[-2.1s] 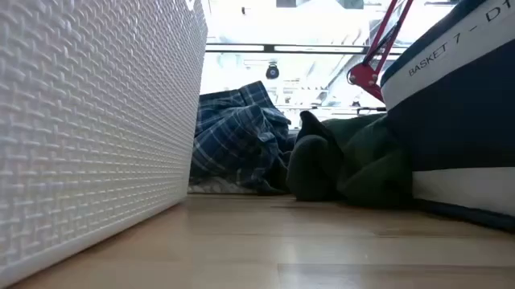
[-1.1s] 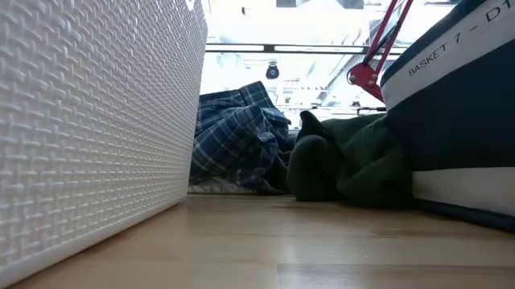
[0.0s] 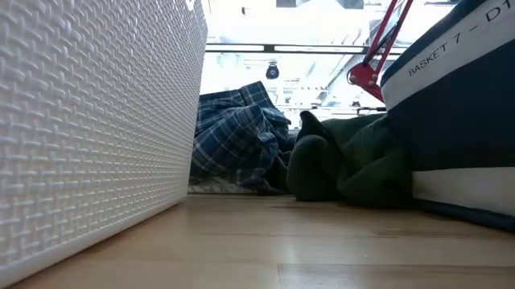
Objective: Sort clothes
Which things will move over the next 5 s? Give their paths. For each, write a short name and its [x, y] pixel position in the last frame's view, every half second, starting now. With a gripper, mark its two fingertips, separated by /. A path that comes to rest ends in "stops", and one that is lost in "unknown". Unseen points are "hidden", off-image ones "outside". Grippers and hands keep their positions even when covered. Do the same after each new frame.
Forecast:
blue plaid garment: [232, 140] [232, 140] [232, 140] [231, 132] [230, 124] [235, 90] [206, 52] hidden hidden hidden hidden
black robot gripper: outside outside [182, 119]/[206, 116] [192, 88]/[208, 86] [203, 58]/[209, 56] outside outside outside outside outside outside

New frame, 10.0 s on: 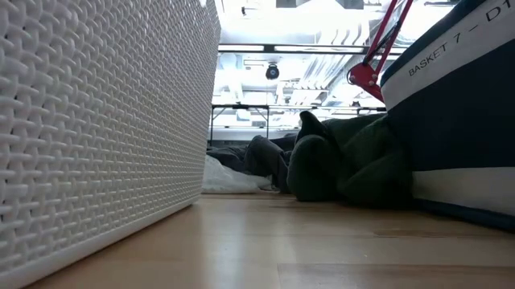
dark gray garment: [261, 161] [261, 161] [261, 161] [261, 161] [261, 161] [261, 161] [261, 161] [260, 161] [266, 105] [241, 34] hidden
black robot gripper: outside outside outside outside outside [262, 93]/[274, 84] [252, 139]/[269, 134] [257, 163]/[266, 161] [239, 54]/[246, 52] outside outside

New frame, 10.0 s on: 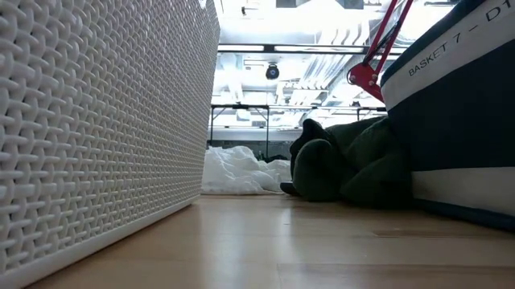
dark gray garment: hidden hidden hidden [225, 14] [221, 27] [220, 30] [220, 30] [222, 31] hidden hidden hidden

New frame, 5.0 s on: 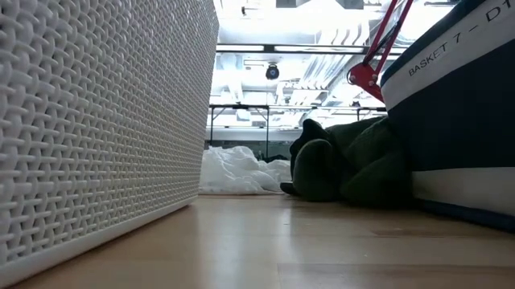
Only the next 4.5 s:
black robot gripper: outside outside outside [306, 143]/[347, 130] [323, 147]/[338, 142] outside outside outside outside outside

